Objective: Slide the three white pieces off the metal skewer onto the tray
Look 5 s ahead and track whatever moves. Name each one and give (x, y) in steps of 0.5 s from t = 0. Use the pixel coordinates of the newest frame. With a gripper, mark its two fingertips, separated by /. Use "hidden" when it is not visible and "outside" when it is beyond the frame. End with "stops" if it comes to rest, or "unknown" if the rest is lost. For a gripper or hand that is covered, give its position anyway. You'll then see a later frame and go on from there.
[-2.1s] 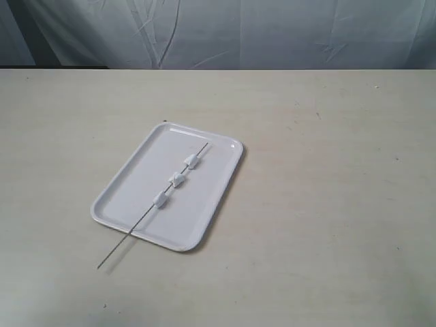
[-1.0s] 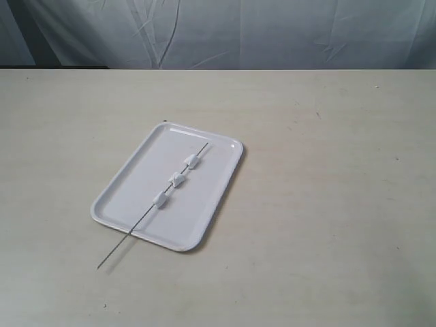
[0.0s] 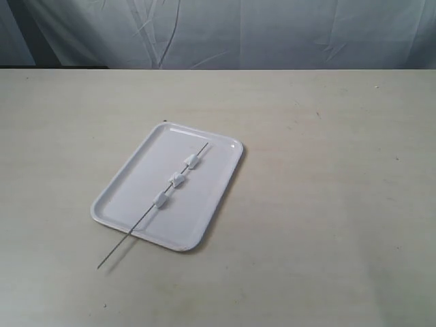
metal skewer: (153, 206) (153, 206) (153, 206) (153, 206) (153, 206) (153, 206) (153, 206) (153, 206) (153, 209) (135, 190) (99, 153)
white piece: (192, 161) (192, 161) (192, 161) (192, 161) (192, 161) (192, 161) (192, 161) (192, 161) (194, 164) (179, 137) (147, 84)
white piece: (177, 180) (177, 180) (177, 180) (177, 180) (177, 180) (177, 180) (177, 180) (177, 180) (178, 183) (163, 159) (129, 111)
white piece: (161, 200) (161, 200) (161, 200) (161, 200) (161, 200) (161, 200) (161, 200) (161, 200) (162, 203) (145, 182) (109, 141)
robot's left gripper: outside outside (68, 181)/(91, 179) (110, 210)/(131, 214) (116, 203)/(137, 208) (116, 199)/(137, 205) (140, 222)/(161, 230) (125, 208)/(147, 216) (138, 222)/(157, 230) (145, 212)/(146, 212) (91, 165)/(92, 164)
robot's right gripper: outside outside outside outside outside outside (390, 178)/(425, 184) (389, 176)/(424, 181) (389, 176)/(424, 182) (398, 139)/(434, 145) (332, 124)/(361, 135)

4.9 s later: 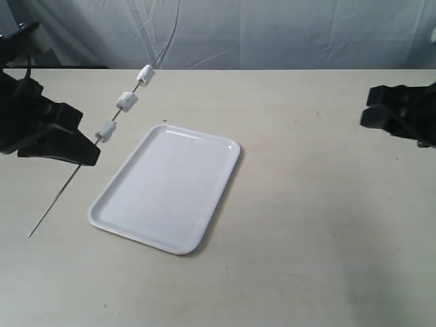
metal skewer: (96, 143) (113, 191) (138, 217) (138, 228) (139, 231) (140, 232) (140, 235) (139, 239) (140, 243) (141, 249) (139, 268)
white piece: (146, 75) (152, 120) (166, 144) (155, 151) (155, 151) (157, 152) (157, 155) (153, 158) (155, 160) (158, 161) (160, 166)
white piece: (127, 102) (137, 147) (156, 171) (149, 179) (149, 179) (151, 180) (151, 182) (147, 188) (149, 191) (152, 196) (151, 214)
white piece: (106, 131) (121, 178) (144, 202) (142, 211) (143, 212) (145, 212) (144, 216) (142, 222) (143, 226) (145, 232) (143, 253)
robot's left gripper: (94, 159)/(95, 159) (114, 207)/(115, 206) (144, 229)/(145, 228) (145, 240)/(146, 239) (148, 241)/(148, 240) (150, 242)/(150, 241) (149, 244)/(149, 243) (147, 251)/(148, 250) (148, 262)/(149, 261) (149, 263)/(150, 262) (146, 291)/(147, 290)
robot's right gripper: (367, 117)/(399, 128) (259, 142)/(275, 160) (205, 161)/(221, 174) (156, 148)/(178, 159) (156, 150)/(178, 161) (145, 156)/(167, 167) (147, 160)/(160, 166) (147, 160)/(160, 166) (145, 160)/(158, 167) (146, 160)/(157, 166) (155, 159)/(166, 164)

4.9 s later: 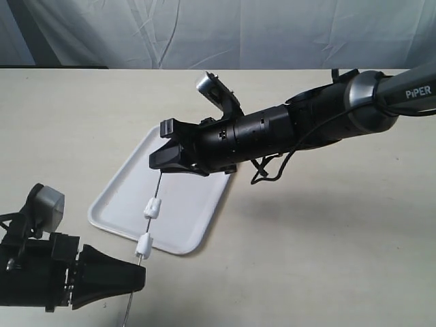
metal skewer: (140, 262) (135, 292) (131, 269) (132, 254) (133, 249) (134, 244) (132, 289) (133, 249) (131, 230) (131, 217) (133, 224)
white piece: (162, 162) (151, 180) (128, 188) (123, 189) (123, 189) (123, 189) (123, 189) (123, 189) hidden (123, 189) (123, 189)
white piece: (153, 208) (147, 239) (140, 217) (140, 202) (140, 197) (141, 192) (158, 190) (177, 191) hidden hidden hidden
white piece: (144, 246) (138, 279) (134, 253) (135, 237) (136, 232) (137, 227) (136, 274) (136, 234) (133, 215) (134, 205) (138, 205)
robot's left gripper: (148, 279)/(148, 279) outside (141, 283)/(142, 282) (142, 267)/(142, 266) (144, 245)/(145, 244) (144, 251)/(145, 250) (140, 304)/(141, 303) (141, 266)/(142, 265) (141, 242)/(141, 241) (141, 228)/(142, 228) (142, 237)/(143, 236)
robot's right gripper: (152, 159)/(163, 165) (156, 142)/(173, 148) (150, 156)/(170, 163) (125, 180)/(149, 187) (122, 190)/(147, 196) (130, 193)/(145, 196) (152, 174)/(166, 177) (150, 171)/(171, 177) (122, 185)/(146, 192) (125, 196)/(147, 201) (128, 200)/(142, 203)

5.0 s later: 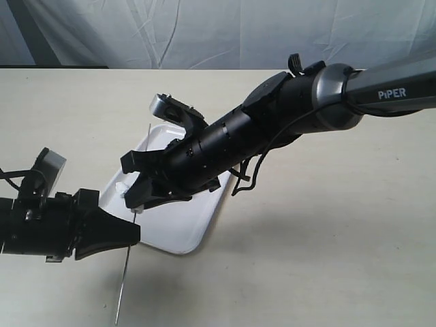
metal skewer: (133, 224) (132, 232) (129, 252) (130, 242) (134, 234) (136, 234) (132, 268) (129, 291) (128, 288) stops
white piece: (138, 205) (138, 205) (140, 206) (137, 199) hidden hidden (146, 187) (141, 190) (136, 188) stops
robot's left gripper: (142, 237)/(143, 236) (142, 244)/(142, 243) (139, 263)/(140, 262) (139, 250)/(140, 249) (144, 249)/(144, 248) (146, 246)/(146, 246) (142, 284)/(143, 283) outside (137, 314)/(138, 314) (139, 322)/(139, 321) (140, 325)/(141, 324)
robot's right gripper: (128, 200)/(142, 203) (131, 197)/(146, 199) (136, 191)/(151, 193) (127, 192)/(155, 196) (124, 193)/(144, 196) (127, 194)/(141, 197) (132, 188)/(145, 191) (139, 158)/(152, 160) (125, 179)/(153, 181) (128, 183)/(144, 184) (131, 180)/(144, 181)

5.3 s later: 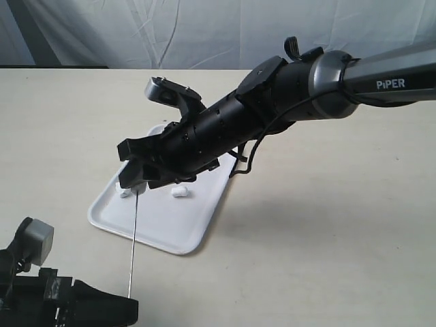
metal skewer: (131, 285) (130, 290) (129, 296) (126, 264) (127, 220) (128, 208) (129, 211) stops
white piece: (139, 185) hidden hidden (149, 186) (147, 205) (155, 204) (168, 203) stops
robot's left gripper: (141, 315)/(141, 314) (141, 311)/(141, 310) outside (134, 307)/(134, 306) (136, 218)/(136, 217) (139, 225)/(139, 224) (138, 217)/(138, 217) (92, 165)/(92, 165) outside outside outside
robot's right gripper: (122, 181)/(150, 183) (129, 184)/(141, 186) (144, 163)/(156, 163) (145, 160)/(174, 158) (145, 121)/(177, 109) (160, 117)/(177, 107) (181, 81)/(199, 67) (316, 3)/(317, 2) (435, 72)/outside outside outside

